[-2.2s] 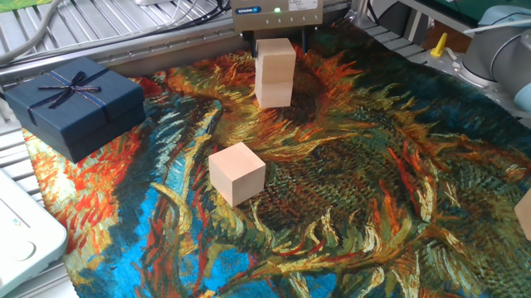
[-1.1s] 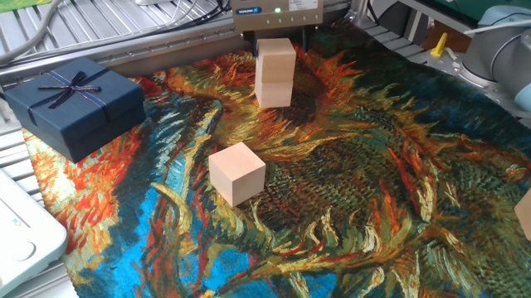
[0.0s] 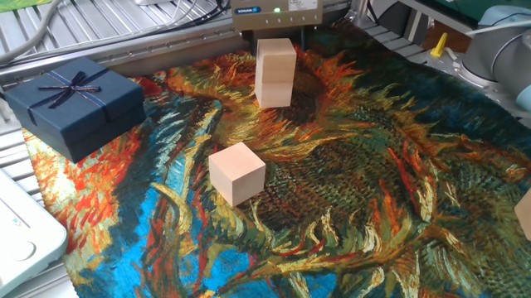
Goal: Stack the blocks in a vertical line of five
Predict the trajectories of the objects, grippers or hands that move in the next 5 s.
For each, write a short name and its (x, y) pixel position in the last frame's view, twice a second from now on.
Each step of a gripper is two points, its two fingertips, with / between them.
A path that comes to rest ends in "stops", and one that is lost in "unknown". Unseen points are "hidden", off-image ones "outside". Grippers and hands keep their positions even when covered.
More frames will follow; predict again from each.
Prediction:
robot gripper: (254, 55)/(304, 52) (250, 53)/(301, 50) (249, 50)/(301, 50) (254, 54)/(308, 55) (258, 59)/(314, 60) (263, 67)/(319, 67) (268, 73)/(324, 73) (270, 71)/(325, 71) stops

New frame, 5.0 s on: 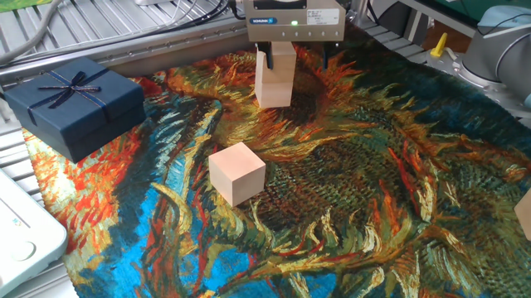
robot gripper: (270, 69)/(326, 69) (270, 69)/(326, 69) (271, 69)/(326, 69) (274, 70)/(328, 69) (277, 70)/(331, 69) (281, 70)/(330, 68) (286, 70)/(328, 68) (286, 73)/(330, 74) (290, 79)/(337, 84) (297, 84)/(348, 95) (304, 90)/(359, 106)

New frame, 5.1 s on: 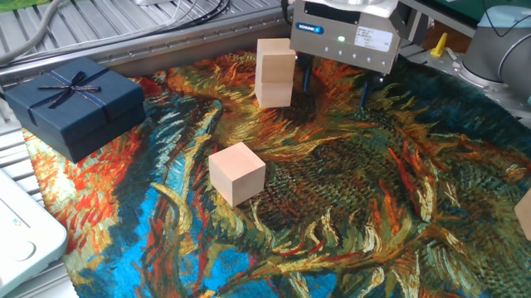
robot gripper: (305, 91)/(361, 108) (295, 84)/(349, 103) (288, 78)/(333, 99) (289, 78)/(331, 99) (292, 80)/(332, 100) (285, 82)/(321, 102) (279, 81)/(314, 101) (281, 79)/(315, 99) (281, 79)/(315, 98) (275, 86)/(309, 108) (256, 103)/(290, 126)

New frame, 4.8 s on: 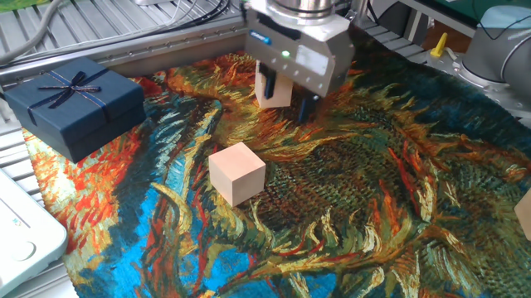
robot gripper: (268, 99)/(301, 123) (239, 110)/(273, 132) (219, 126)/(260, 155) (219, 120)/(258, 151) (220, 115)/(257, 147) (222, 110)/(258, 143) (225, 121)/(260, 158) (218, 142)/(253, 180) (218, 146)/(253, 183) (218, 151)/(253, 188) (219, 155)/(252, 192)

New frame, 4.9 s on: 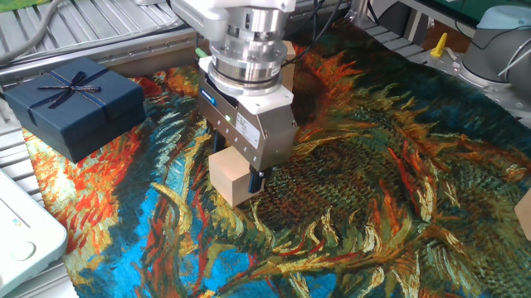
robot gripper: (218, 155)/(253, 192) (220, 156)/(250, 191) (222, 158)/(247, 190) (224, 162)/(247, 192) (225, 164)/(246, 195) stops

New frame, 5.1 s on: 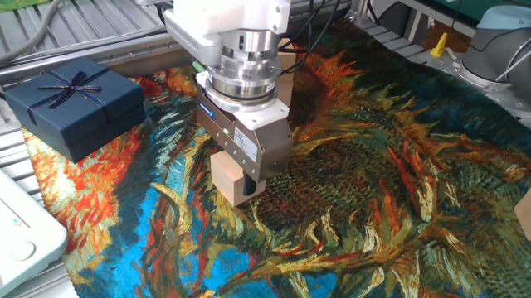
light wooden cube: (238, 174) (238, 174) (242, 167) (250, 148) (267, 107) (288, 75) (302, 58) (299, 56) (297, 53) (287, 52) (272, 41)
robot gripper: (227, 166)/(248, 195) (227, 165)/(248, 194) (229, 160)/(252, 187) (234, 142)/(264, 165) (248, 104)/(288, 122) (266, 75)/(313, 88) (278, 66)/(324, 70) (276, 63)/(322, 67) (274, 60)/(319, 64) (263, 60)/(309, 62) (251, 50)/(295, 51)

